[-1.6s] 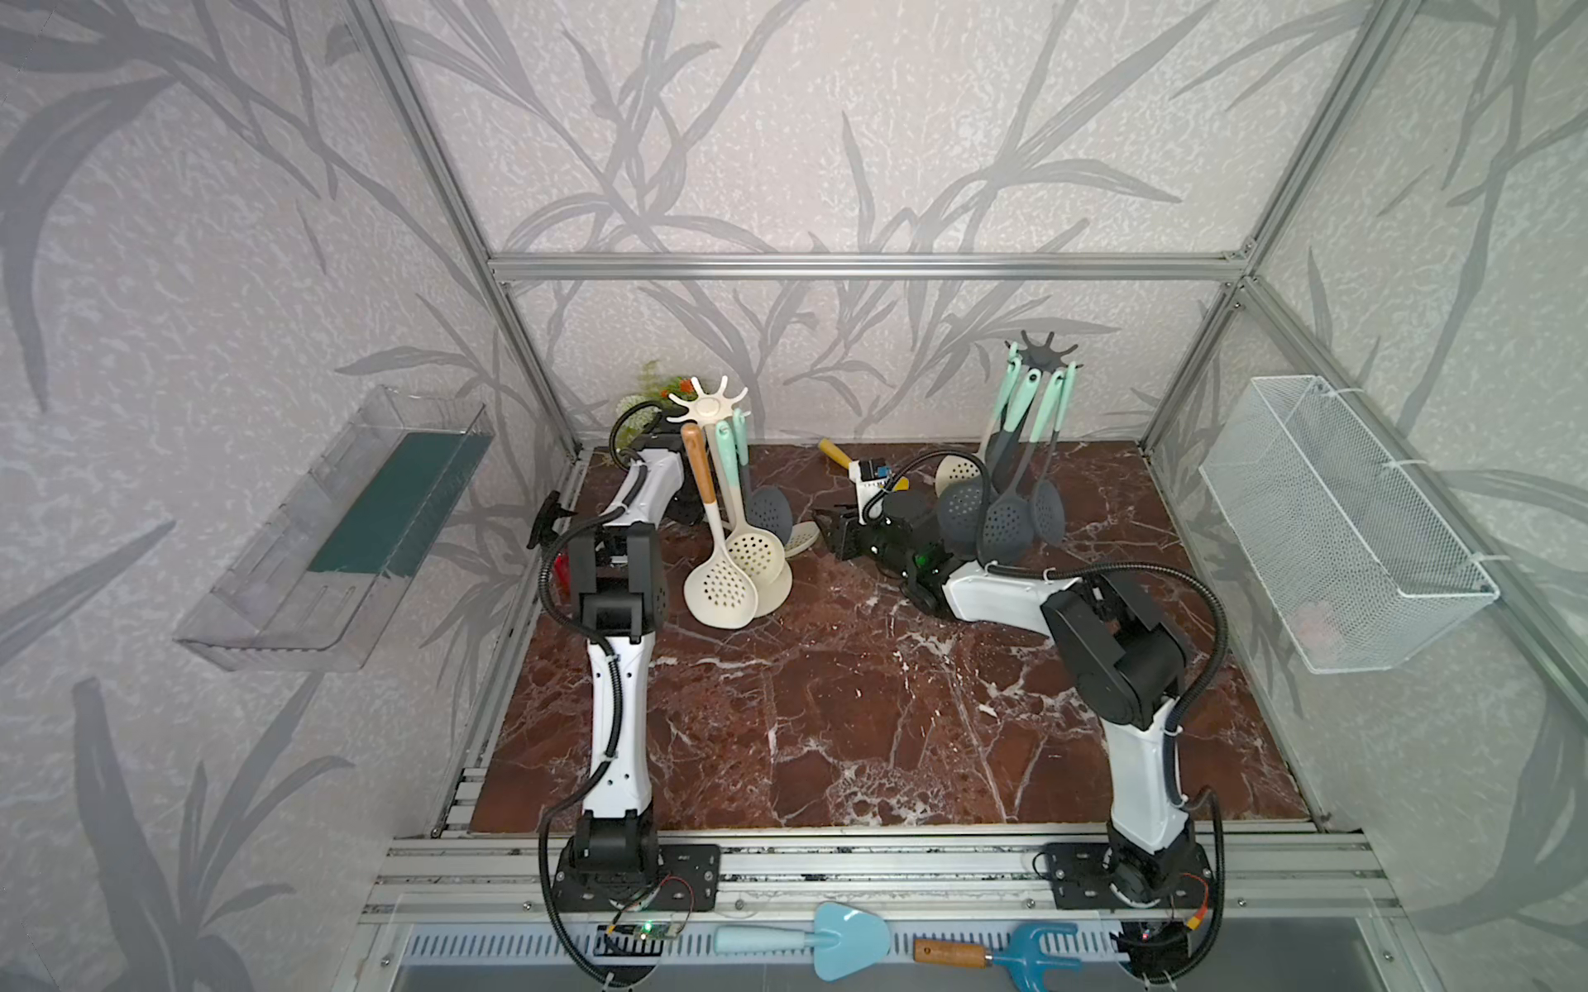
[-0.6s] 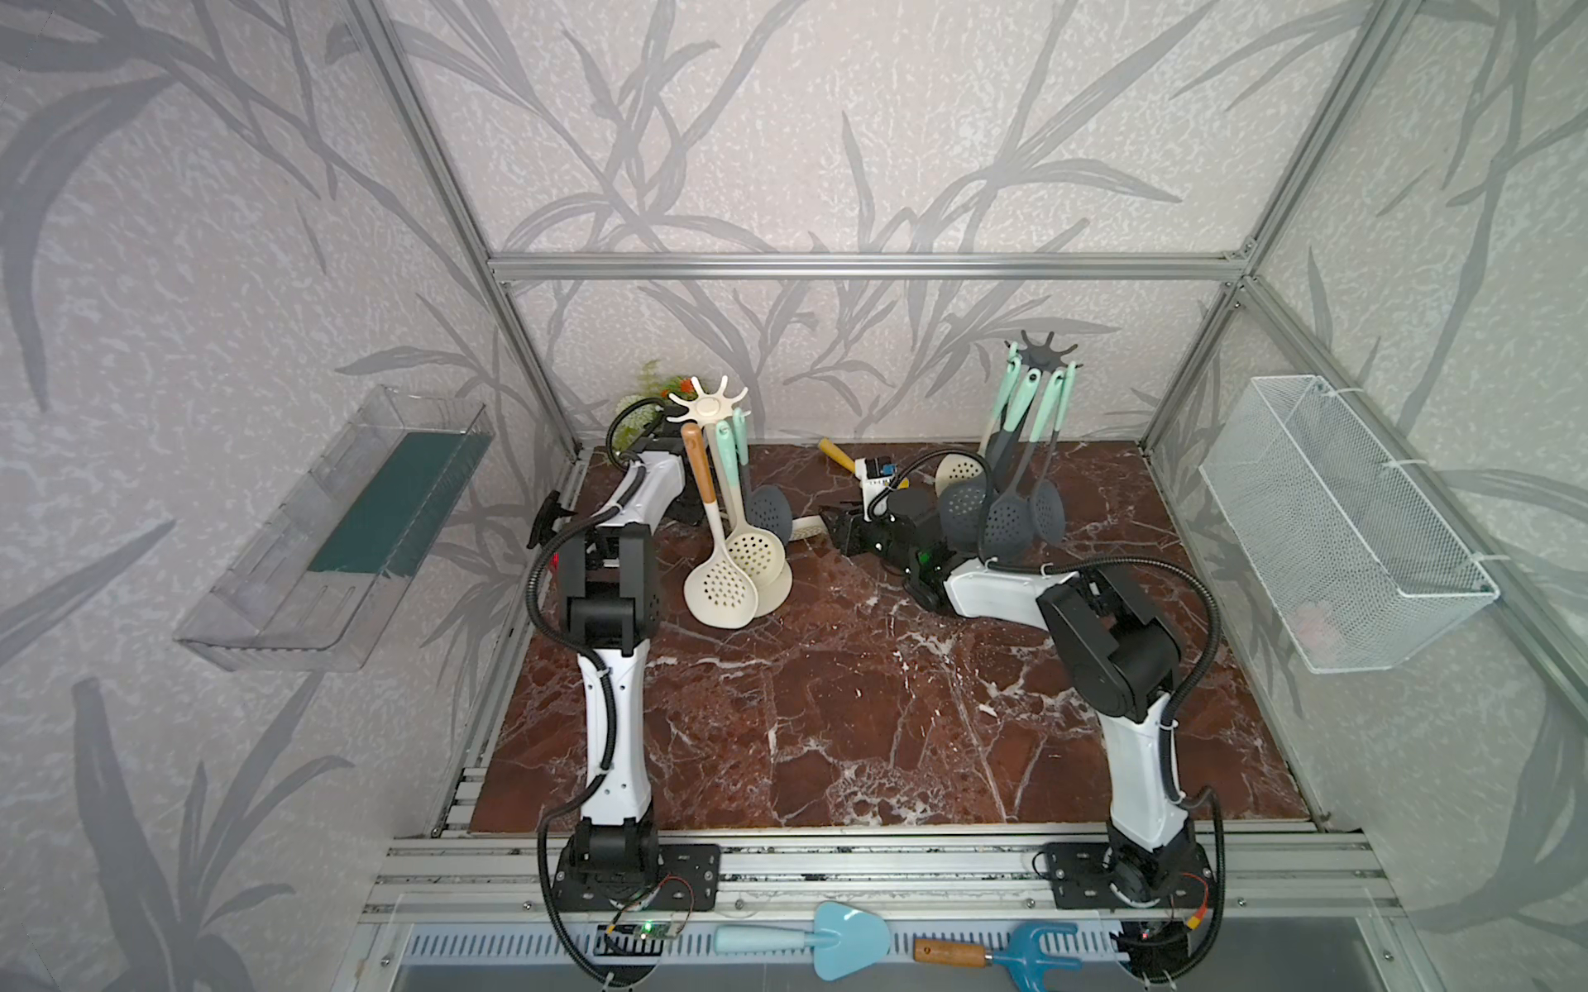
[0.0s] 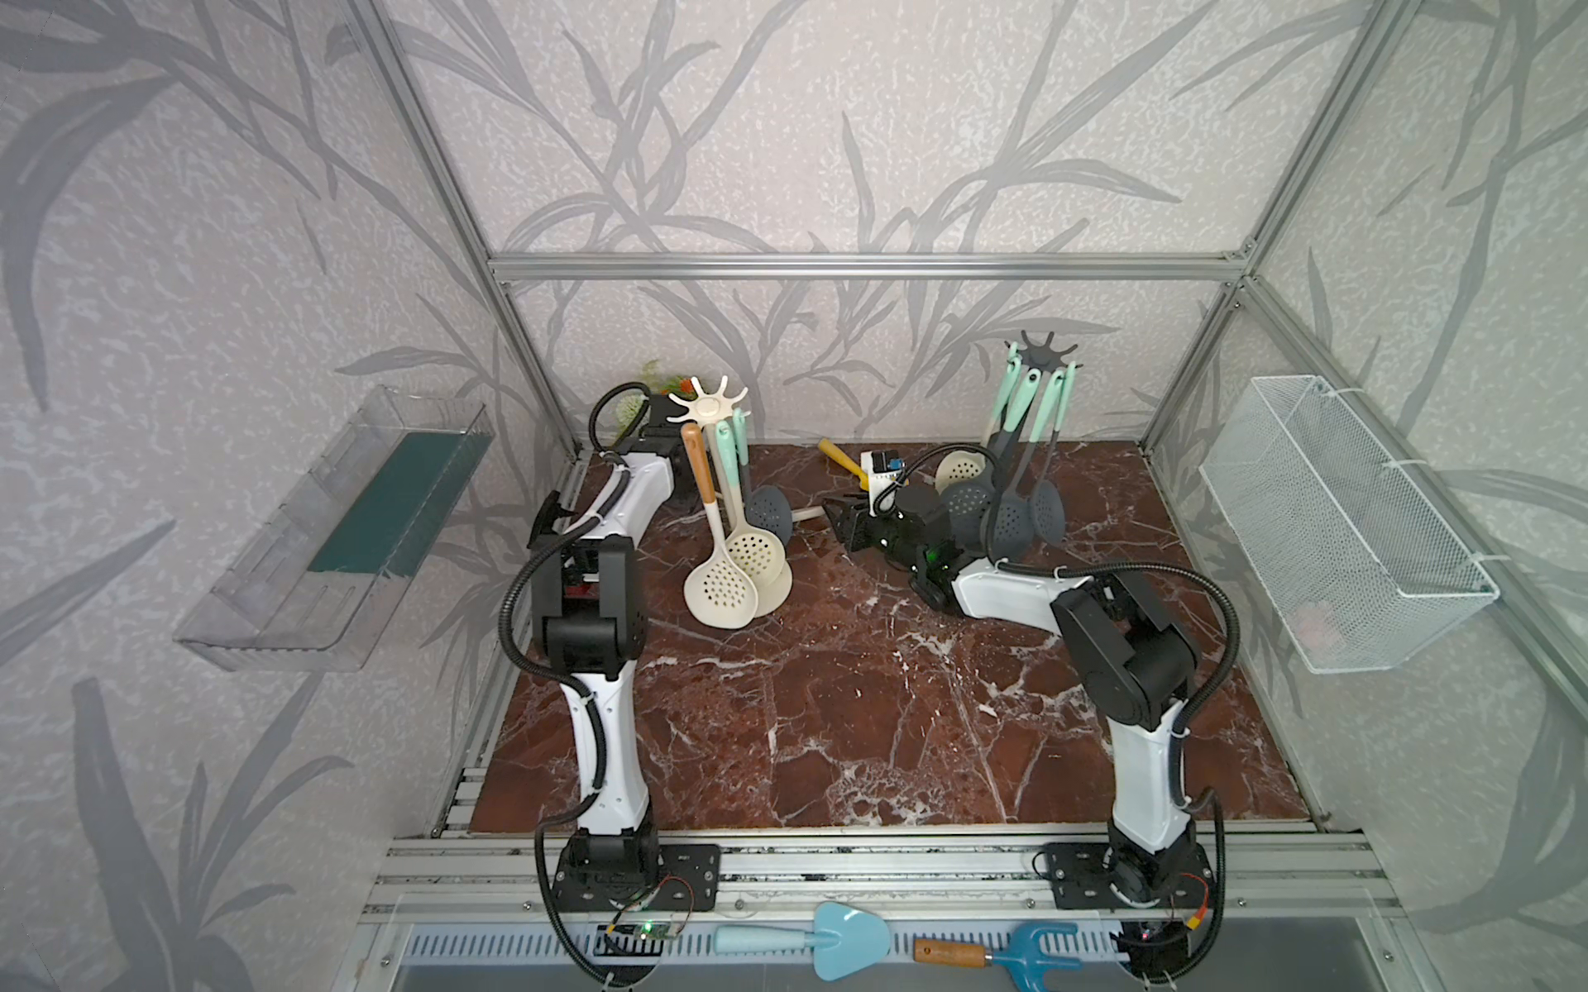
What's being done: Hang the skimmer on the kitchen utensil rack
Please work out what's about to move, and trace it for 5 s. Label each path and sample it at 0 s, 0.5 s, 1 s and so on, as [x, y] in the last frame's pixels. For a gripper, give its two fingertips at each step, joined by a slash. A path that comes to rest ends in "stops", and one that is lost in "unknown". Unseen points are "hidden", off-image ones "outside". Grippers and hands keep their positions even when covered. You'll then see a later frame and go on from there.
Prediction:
cream skimmer with mint handle: [767, 503] [757, 498] [749, 494] [749, 494] [749, 494] [749, 492] [754, 485] [775, 463] [813, 424] [849, 372] [869, 354]
robot's left gripper: [693, 483]/[693, 482] [684, 466]/[684, 466] [681, 486]/[687, 475] [676, 497]/[694, 475] [657, 505]/[681, 485] [653, 524]/[679, 506] [649, 528]/[675, 510] stops
robot's right gripper: [825, 500]/[843, 496] [827, 499]/[845, 495] [824, 502]/[845, 496] [802, 475]/[823, 478] [781, 485]/[800, 495] [778, 500]/[790, 511] [784, 510]/[786, 512] [817, 475]/[820, 477] [861, 435]/[863, 436] [920, 384]/[923, 385] [924, 388]/[927, 390]

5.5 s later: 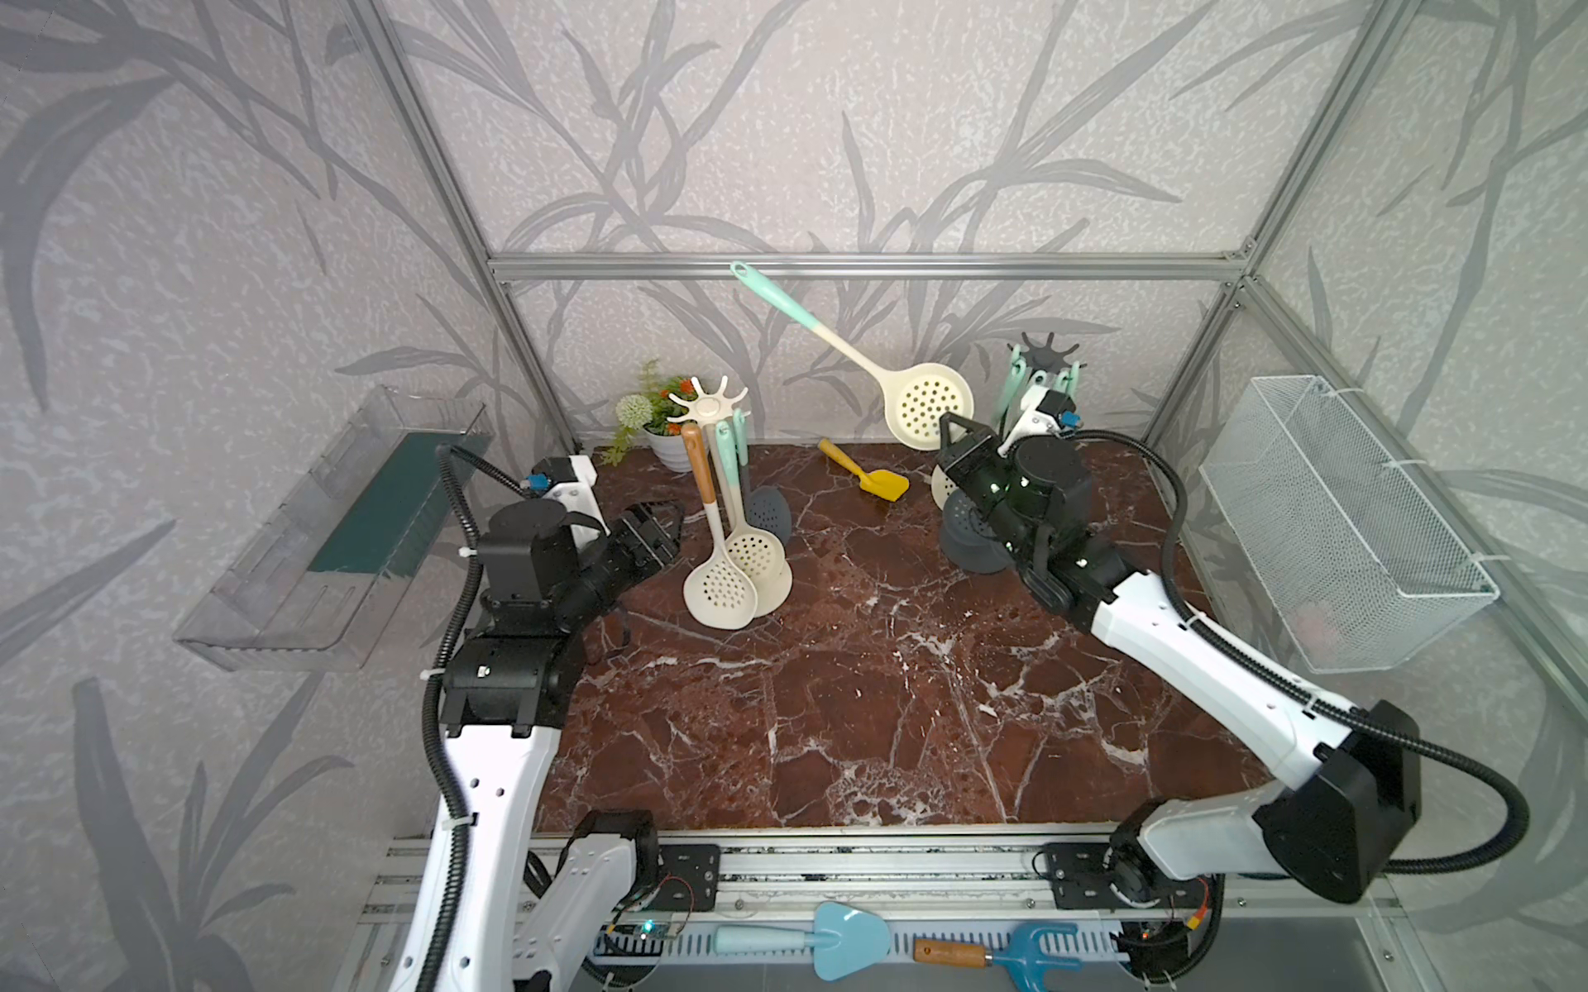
cream skimmer with mint handle: [881, 372] [831, 481] [826, 494] [822, 506] [815, 518] [816, 558] [829, 620] [839, 622] [850, 595] [844, 601] [836, 601]
robot's left gripper: [658, 519]/[683, 504] [705, 488]/[728, 482] [692, 475]/[709, 473] [707, 447]/[718, 445] [714, 432]/[716, 432] [749, 458]/[752, 459] [792, 505]/[794, 506] [790, 497]/[807, 509] [788, 537]/[813, 550] [837, 549]/[856, 560] [858, 553]/[872, 561]
robot's right gripper: [941, 418]/[943, 420] [916, 516]/[918, 517] [912, 534]/[914, 535] [901, 541]/[903, 542] [887, 551]/[910, 553] [845, 558]/[863, 531] [787, 578]/[790, 556] [780, 553]/[781, 549] [843, 495]/[847, 494] [850, 507]/[854, 506] [853, 504]/[858, 504]

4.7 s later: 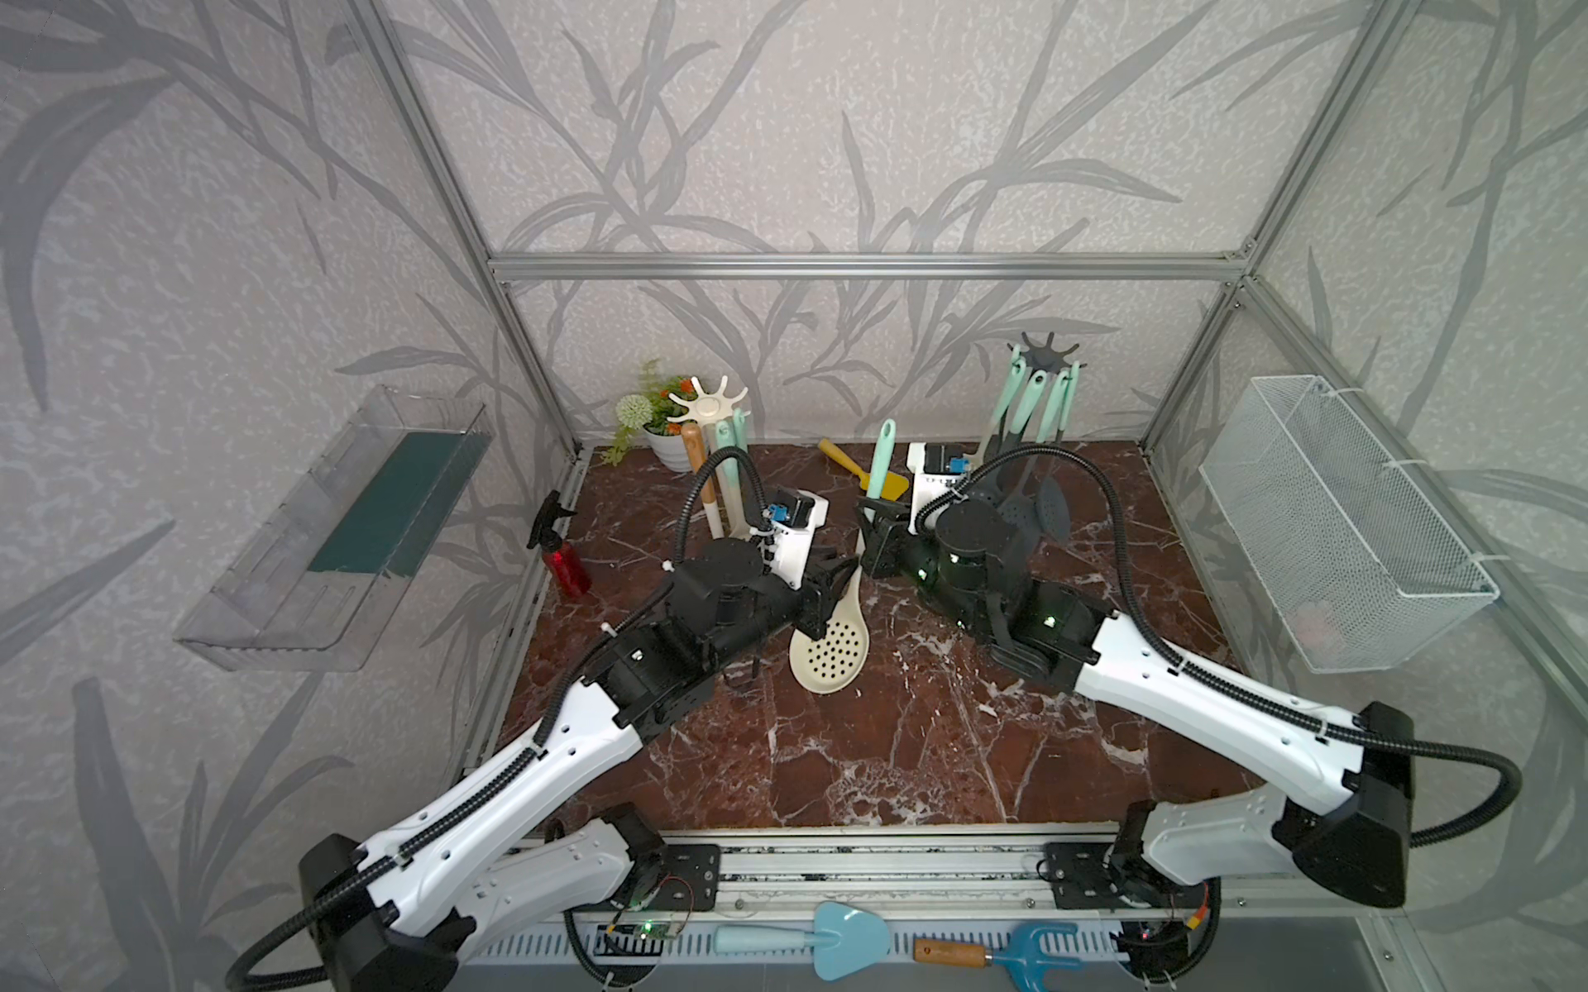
cream skimmer with mint handle: [844, 598] [831, 603] [809, 610] [799, 630] [811, 630] [796, 622] [751, 608] [681, 590] [653, 566] [654, 550] [656, 547]
robot's left gripper: [842, 552]/[858, 562] [866, 557]/[868, 558] [839, 562]/[843, 564] [839, 585]/[842, 587] [840, 583]/[851, 589] [833, 576]/[837, 579] [798, 582]/[800, 583] [697, 569]/[699, 570] [663, 551]/[666, 551] [667, 525]/[669, 525] [679, 527]/[681, 527]
robot's right gripper: [855, 503]/[860, 503] [850, 508]/[854, 508] [838, 508]/[872, 501] [846, 476]/[866, 469] [854, 470]/[859, 470] [846, 473]/[853, 474] [835, 480]/[870, 472] [869, 478]/[897, 467] [874, 478]/[900, 467] [874, 466]/[898, 455] [873, 465]/[897, 454]

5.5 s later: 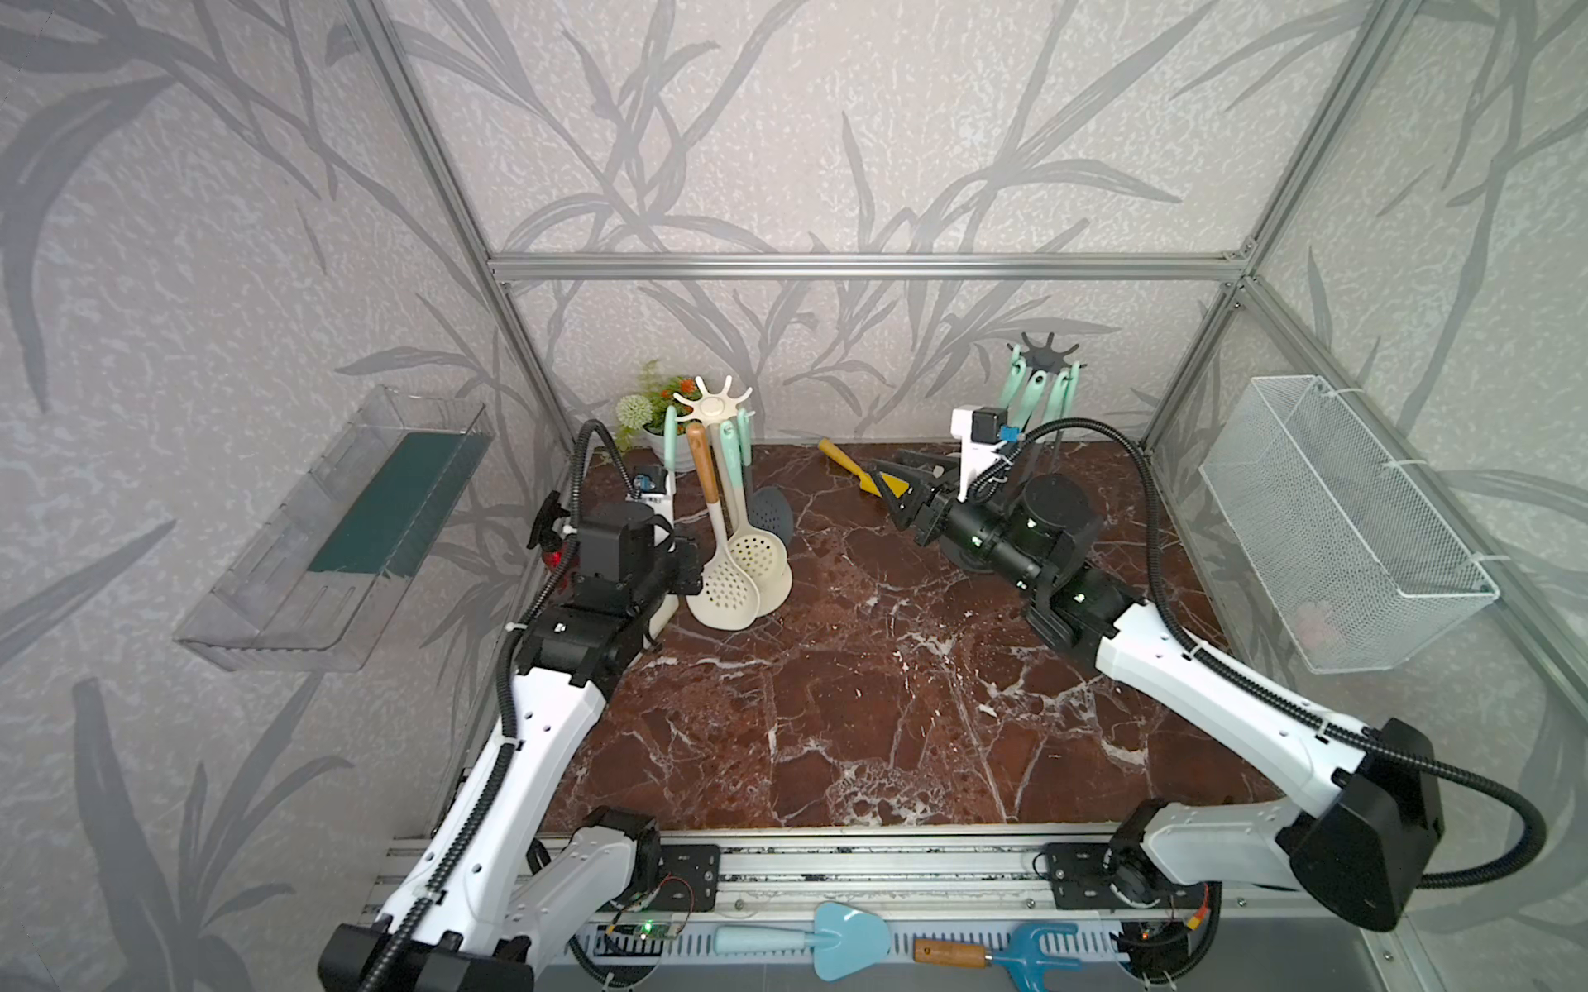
cream skimmer with mint handle: [658, 548] [655, 548] [653, 548] [653, 548] [653, 546] [653, 544] [653, 542] [655, 540] [669, 534] [682, 529] [699, 512]
robot's left gripper: [685, 533]/[687, 533] [683, 535]/[686, 535] [671, 537]/[674, 538] [672, 537]/[674, 537] [669, 540]/[671, 541] [667, 539]/[669, 539] [651, 534]/[653, 535] [649, 526]/[652, 526] [648, 518]/[650, 519] [652, 538]/[675, 546] [620, 553]/[685, 557]
robot's right gripper: [871, 466]/[894, 455] [870, 466]/[893, 456] [870, 467]/[892, 457] [867, 469]/[889, 460] [865, 470]/[888, 461] [865, 470]/[887, 461] [863, 472]/[885, 462] [864, 470]/[886, 461] [861, 473]/[883, 463] [862, 471]/[886, 461] [872, 501]/[913, 485]

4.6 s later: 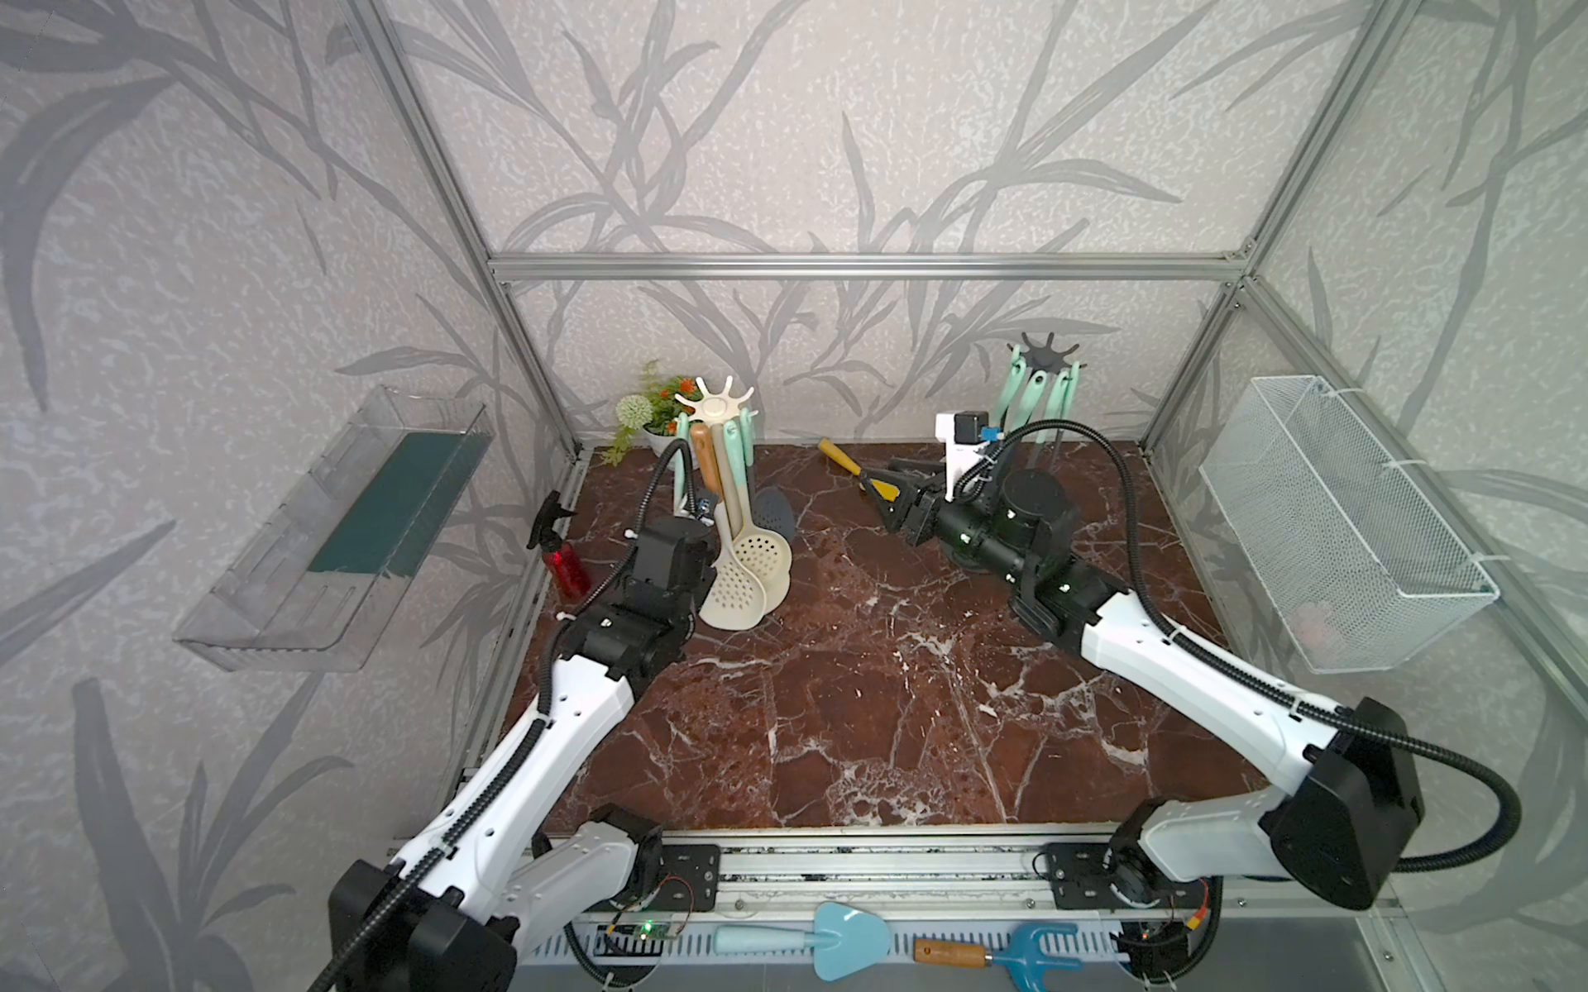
cream skimmer with wooden handle: [724, 546] [720, 528] [757, 652] [767, 666] [768, 662] [768, 665] stops
robot's left gripper: [652, 544]/[684, 555] [608, 566]/[677, 564] [574, 589]/[634, 564] [577, 589]/[636, 565] [562, 592]/[625, 575] [619, 576]/[679, 583] [740, 612]/[769, 644] [795, 656]/[809, 680] [795, 662]/[809, 679] [801, 668]/[801, 669] [803, 672]/[804, 672]
robot's right gripper: [863, 473]/[890, 463] [882, 518]/[927, 499] [968, 567]/[1028, 549] [902, 634]/[944, 602] [872, 716]/[898, 670] [883, 634]/[919, 603] [875, 599]/[916, 577] [905, 583]/[945, 561] [913, 583]/[952, 561] [904, 613]/[939, 616] [872, 621]/[898, 647]

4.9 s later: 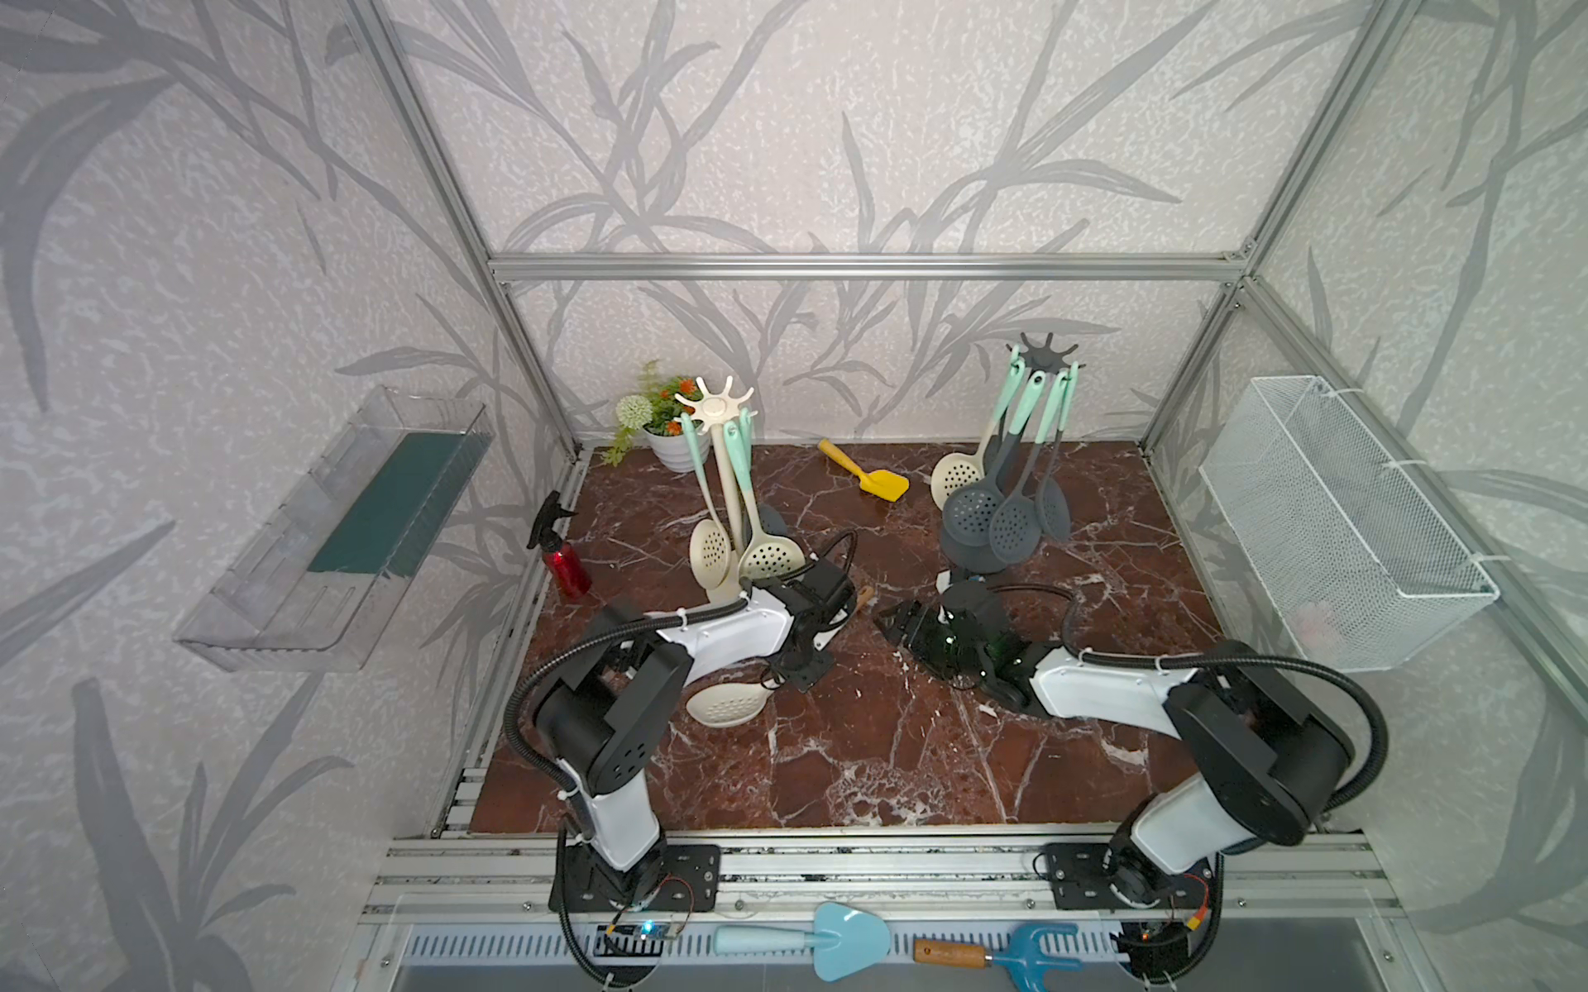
cream skimmer with wooden handle: [772, 675] [777, 680] [779, 675] [779, 677] [772, 677] [737, 660] [705, 628] [694, 612] [697, 607] stops
robot's left gripper: [801, 670]/[802, 670] [807, 677]/[808, 678] [813, 673]/[814, 674] [811, 663]/[819, 670] [813, 647]/[818, 650] [766, 613]/[771, 616] [709, 575]/[715, 577] [680, 551]/[686, 551] [697, 551]/[703, 552] stops
robot's right gripper: [877, 619]/[905, 642] [852, 589]/[867, 621] [851, 593]/[853, 599] [844, 577]/[846, 581] [827, 548]/[830, 551] [855, 519]/[875, 503] [862, 537]/[887, 519] stops

